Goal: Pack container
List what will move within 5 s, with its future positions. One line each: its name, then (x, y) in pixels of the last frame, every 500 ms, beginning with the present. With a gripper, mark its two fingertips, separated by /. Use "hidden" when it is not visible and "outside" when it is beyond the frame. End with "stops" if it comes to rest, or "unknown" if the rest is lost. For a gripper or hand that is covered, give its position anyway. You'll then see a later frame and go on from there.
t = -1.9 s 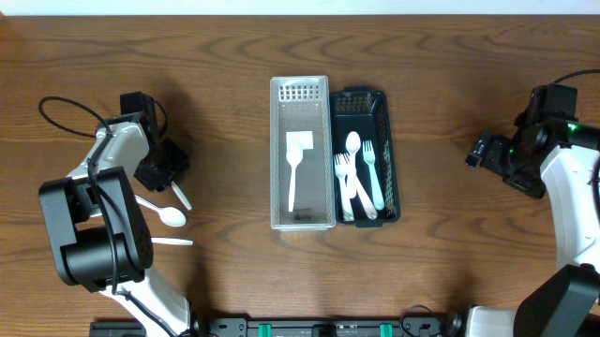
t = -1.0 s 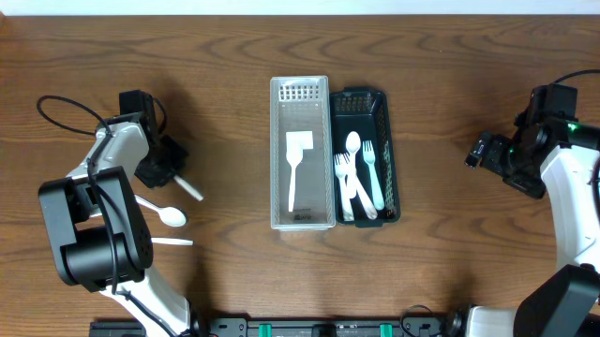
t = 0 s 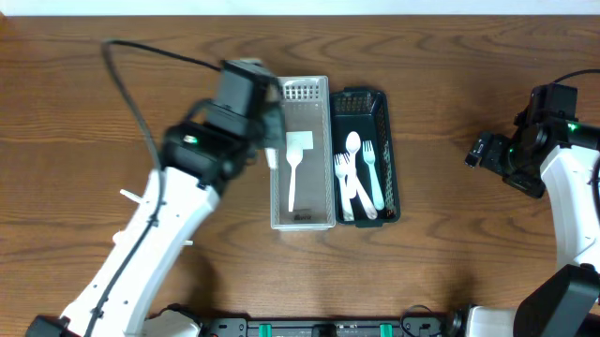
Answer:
white plastic spoon: (268, 130) (293, 159) (308, 176) stops
white plastic spoon: (154, 208) (154, 208) (154, 208) (154, 208) (154, 208) (154, 208) (154, 208) (157, 206) (162, 204) (238, 141) (314, 166)
robot's left gripper: (271, 117)/(272, 117) (310, 159)/(312, 160) (274, 140)/(302, 143) (113, 197)/(141, 151) (135, 226)/(149, 183) (146, 227)/(160, 188) (151, 213)/(161, 190) (156, 209)/(162, 199) (163, 202)/(164, 201) (246, 130)/(247, 129) (318, 161)/(318, 161)
robot's right gripper: (470, 159)/(514, 181) (468, 158)/(511, 181) (468, 158)/(511, 180) (467, 161)/(511, 182) (466, 167)/(510, 188) stops

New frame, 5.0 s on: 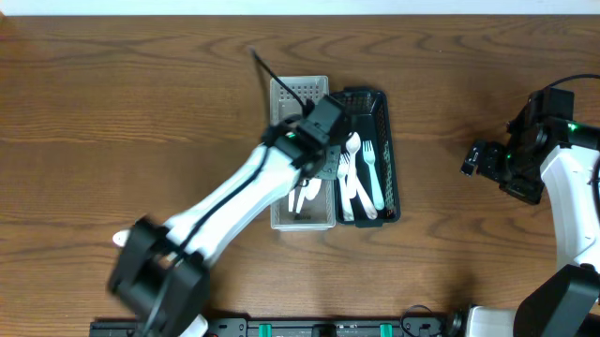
white plastic spoon: (314, 166) (312, 177) stops
white plastic spoon: (153, 240) (153, 240) (153, 240) (153, 240) (152, 237) (150, 234) (149, 232) (148, 238) (158, 232) (224, 168) (259, 159)
robot's left gripper: (318, 161)/(318, 161) (291, 156)/(307, 160) (102, 190)/(120, 154) (128, 252)/(126, 218) (144, 256)/(145, 225) (137, 239)/(142, 214) (140, 239)/(145, 221) (147, 239)/(147, 237) (154, 235)/(155, 235) (221, 147)/(222, 147) (301, 138)/(302, 138)

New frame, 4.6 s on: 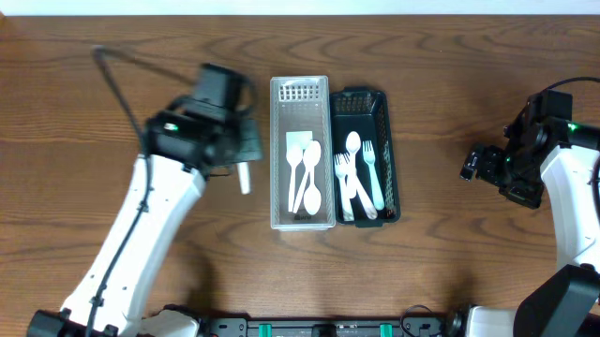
white plastic spoon: (240, 153) (264, 161) (288, 169) (303, 174) stops
robot's left gripper: (248, 139)/(249, 139) (302, 144)/(303, 144) (292, 147)/(309, 153) (181, 83)/(233, 82) (153, 94)/(205, 88) (124, 148)/(182, 135) (127, 197)/(179, 181) stops
robot's right gripper: (462, 175)/(507, 195) (462, 175)/(507, 196) (463, 173)/(507, 193) (428, 112)/(474, 118) (430, 98)/(480, 98) (447, 147)/(505, 148) (449, 196)/(503, 200) (439, 198)/(492, 199) (435, 212)/(487, 212) (434, 200)/(486, 200) (433, 183)/(485, 183)

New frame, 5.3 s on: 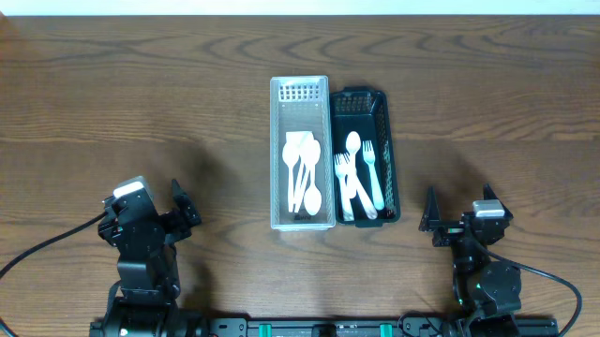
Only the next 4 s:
robot's left gripper: (123, 199)/(175, 181) (123, 199)/(175, 181) (123, 199)/(175, 182) (147, 203)/(199, 198) (179, 185)/(229, 196) stops

